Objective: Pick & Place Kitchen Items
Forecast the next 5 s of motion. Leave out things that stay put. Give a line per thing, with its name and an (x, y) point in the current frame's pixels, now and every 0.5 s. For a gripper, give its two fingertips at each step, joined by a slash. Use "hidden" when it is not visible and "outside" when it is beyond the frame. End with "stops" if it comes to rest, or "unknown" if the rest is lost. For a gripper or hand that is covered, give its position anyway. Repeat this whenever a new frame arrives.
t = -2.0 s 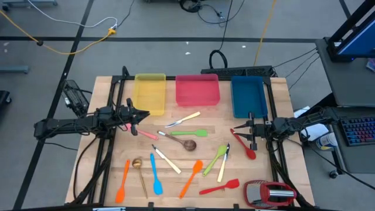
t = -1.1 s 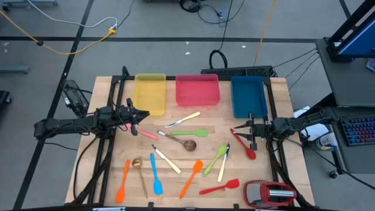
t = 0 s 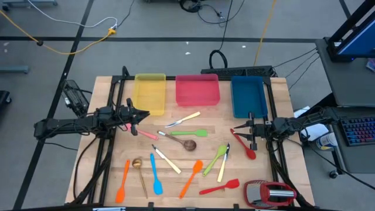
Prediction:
robot's left gripper: (150, 112)/(150, 114) (149, 111)/(149, 113) (149, 112)/(149, 113) (149, 113)/(149, 115) (150, 121)/(150, 122) (153, 117)/(153, 123) (153, 117)/(153, 122) (165, 122)/(165, 128) (177, 129)/(176, 135) (179, 135)/(178, 141) (177, 136)/(176, 142)
robot's right gripper: (234, 134)/(234, 129) (234, 134)/(234, 129) (234, 134)/(234, 129) (234, 134)/(234, 129) (234, 134)/(234, 129) (235, 133)/(234, 128) (238, 125)/(239, 120) (233, 125)/(234, 120) (222, 130)/(223, 123) (215, 132)/(215, 125) (204, 132)/(206, 123)

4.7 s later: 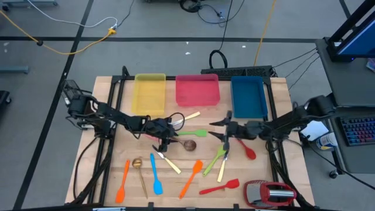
brown wooden spoon: (179, 141) (179, 141) (180, 140) (179, 136) (174, 123) (161, 100) (150, 90) (151, 93) stops
robot's left gripper: (178, 136)/(178, 142) (177, 136)/(176, 141) (176, 138)/(175, 141) (177, 141)/(177, 143) (171, 121)/(171, 123) (158, 98)/(159, 100) (150, 92)/(151, 93) (149, 95)/(150, 96) (150, 93)/(153, 96) (152, 91)/(156, 93) (156, 110)/(159, 113)

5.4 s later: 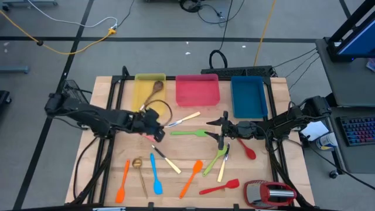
gold metal spoon: (140, 175) (140, 175) (140, 175) (140, 175) (140, 175) (141, 175) (142, 173) (144, 161) (145, 133) (146, 106) (150, 92)
robot's left gripper: (161, 125)/(164, 128) (151, 150)/(155, 153) (138, 168)/(143, 170) (138, 179)/(143, 179) (138, 179)/(143, 180) (137, 174)/(142, 175) (141, 173)/(142, 174) (141, 161)/(141, 161) (140, 134)/(141, 134) (147, 104)/(148, 105) (152, 86)/(153, 87)

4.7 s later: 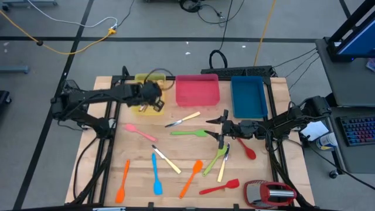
light green silicone spoon: (216, 159) (216, 159) (216, 159) (216, 159) (216, 159) (216, 159) (216, 159) (215, 160) (214, 160) (212, 153) (210, 140)
robot's left gripper: (153, 95)/(153, 95) (151, 87)/(152, 87) (149, 91)/(150, 91) (148, 91)/(150, 92) (148, 91)/(150, 92) (152, 86)/(154, 88) (155, 88)/(158, 90) (157, 89)/(159, 91) (158, 89)/(160, 92) (167, 98)/(168, 102) (177, 114)/(177, 117)
robot's right gripper: (204, 130)/(206, 122) (204, 130)/(206, 122) (204, 130)/(206, 122) (204, 132)/(206, 124) (206, 142)/(206, 134) (209, 158)/(206, 150) (211, 169)/(207, 161) (210, 168)/(207, 164) (208, 166)/(207, 164) (203, 156)/(202, 154) (204, 145)/(203, 143)

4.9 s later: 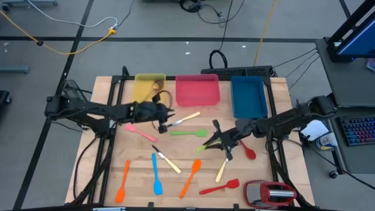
light green silicone spoon: (212, 143) (204, 130) (197, 126) (195, 125) (196, 124) (196, 124) (196, 124) (197, 123) (197, 122) (194, 119) (179, 109)
robot's left gripper: (175, 111)/(175, 114) (180, 119)/(180, 123) (192, 122)/(192, 126) (192, 121)/(192, 125) (192, 124)/(192, 128) (192, 124)/(192, 128) (195, 120)/(195, 130) (195, 121)/(195, 125) (195, 121)/(195, 123) (195, 119)/(195, 121) (188, 109)/(188, 111)
robot's right gripper: (205, 147)/(204, 145) (195, 132)/(195, 129) (187, 127)/(186, 125) (188, 126)/(187, 124) (189, 124)/(189, 122) (189, 124)/(189, 122) (189, 125)/(189, 122) (189, 125)/(189, 122) (188, 126)/(188, 121) (191, 125)/(191, 118) (195, 125)/(195, 118)

